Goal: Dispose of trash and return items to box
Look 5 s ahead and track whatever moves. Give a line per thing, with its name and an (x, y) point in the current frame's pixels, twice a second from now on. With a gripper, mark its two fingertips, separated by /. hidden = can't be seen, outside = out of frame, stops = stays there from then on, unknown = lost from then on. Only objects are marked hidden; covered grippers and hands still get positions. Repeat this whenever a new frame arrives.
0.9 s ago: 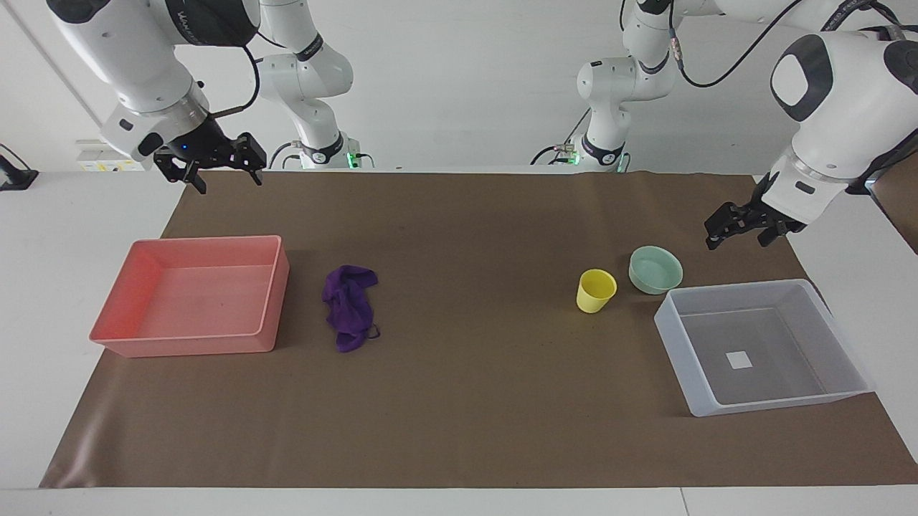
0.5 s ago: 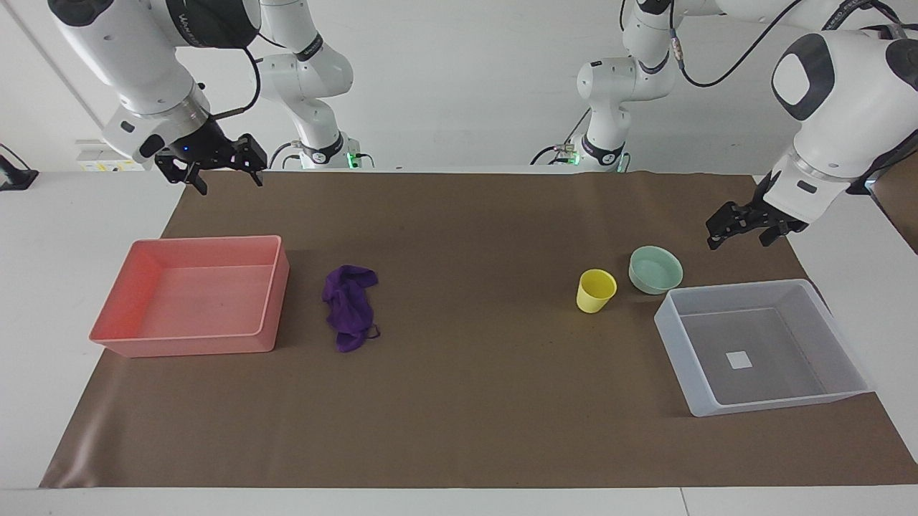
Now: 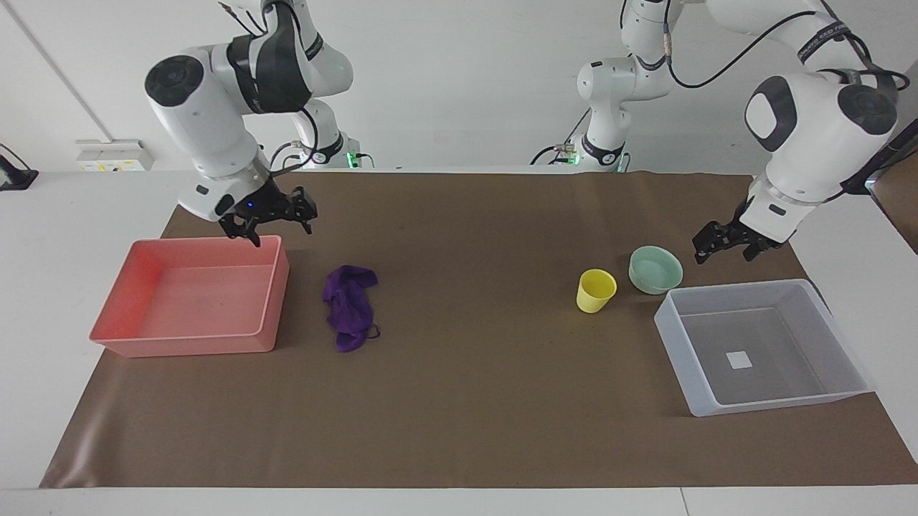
purple cloth: (350, 307) (350, 307) (350, 308) (338, 302) (276, 274) (216, 269) (228, 283) (234, 290) stops
mint green bowl: (656, 269) (656, 269) (656, 269) (657, 278) (672, 256) (717, 279) (727, 328) (732, 353) stops
robot's left gripper: (703, 260)/(747, 257) (667, 272)/(704, 269) (665, 280)/(694, 277) (680, 280)/(681, 280) (694, 255)/(696, 255) (755, 278)/(756, 278) (758, 342)/(759, 342) (759, 327)/(782, 321) (624, 284)/(662, 277) (603, 290)/(626, 284) (613, 290)/(615, 290)
robot's right gripper: (258, 242)/(305, 231) (318, 298)/(358, 285) (330, 300)/(352, 293) (327, 286)/(331, 285) (269, 250)/(274, 249) (201, 248)/(205, 247) (209, 259)/(218, 258) (192, 261)/(234, 256) (226, 250)/(273, 242) (220, 206)/(270, 199) (207, 176)/(259, 169)

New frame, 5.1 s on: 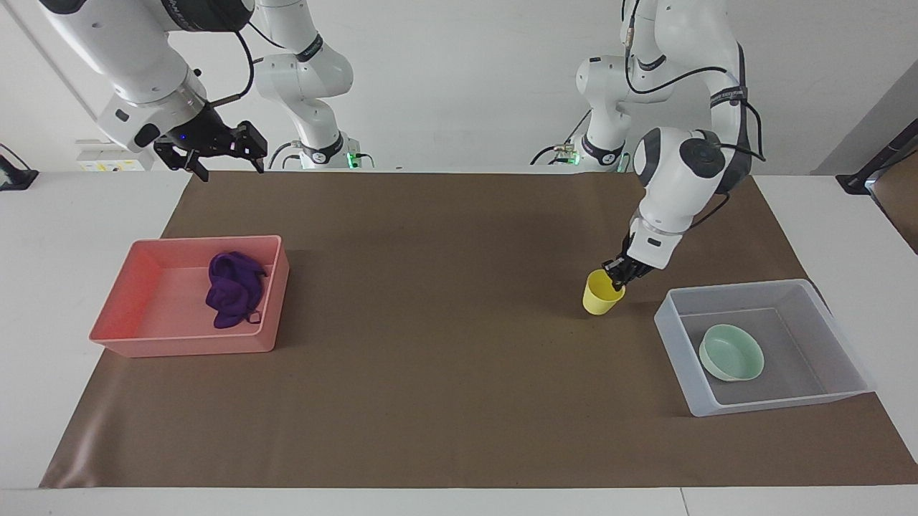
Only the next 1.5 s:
yellow cup: (602, 292) (703, 309) (737, 338) (740, 347)
robot's left gripper: (617, 289)/(619, 289) (714, 299)/(715, 298) (766, 330)/(767, 330) (746, 340)/(764, 330)

